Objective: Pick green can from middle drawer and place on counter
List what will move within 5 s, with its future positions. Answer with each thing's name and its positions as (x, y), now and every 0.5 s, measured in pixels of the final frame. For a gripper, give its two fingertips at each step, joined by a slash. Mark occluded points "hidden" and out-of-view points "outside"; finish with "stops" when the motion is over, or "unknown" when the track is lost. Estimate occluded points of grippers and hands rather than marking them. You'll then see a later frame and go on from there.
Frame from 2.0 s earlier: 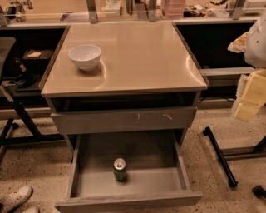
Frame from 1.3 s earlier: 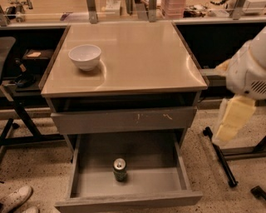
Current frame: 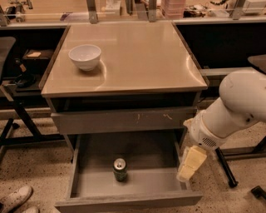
robot gripper: (180, 180)/(184, 123) (167, 184)/(173, 135) (162, 185)/(168, 138) (157, 185)/(163, 140) (145, 184)/(150, 141) (137, 185)/(142, 142) (133, 188)/(138, 145) (127, 186)/(134, 144) (122, 186)/(131, 146) (119, 185)/(129, 147) (116, 185)/(127, 148)

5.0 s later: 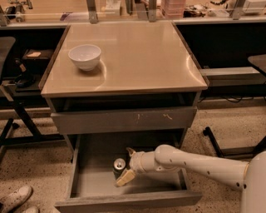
green can: (120, 170) (120, 170) (120, 169) (120, 168) (121, 165) (121, 157) (121, 156) (125, 145) (128, 126) (130, 115) (132, 104)
robot gripper: (116, 185)/(127, 148) (114, 183)/(124, 151) (114, 177)/(122, 155) (114, 172)/(121, 157) (113, 169)/(121, 154) (113, 162)/(121, 147) (113, 160)/(121, 145) (116, 149)/(125, 133) (118, 129)/(129, 113) (119, 119)/(131, 101) (121, 108)/(133, 90)

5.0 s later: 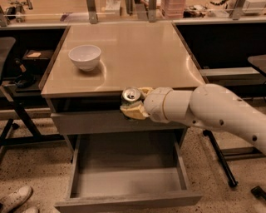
green can: (132, 104) (134, 82) (138, 60) (139, 51) (137, 54) (136, 56) stops
robot gripper: (121, 108)/(133, 90) (122, 87)/(136, 67) (127, 65)/(140, 45) (129, 54)/(142, 37) (128, 55)/(140, 41) (128, 56)/(139, 44) (128, 56)/(138, 43) (127, 57)/(139, 43) (127, 63)/(140, 40) (127, 66)/(140, 39) (132, 54)/(148, 28)

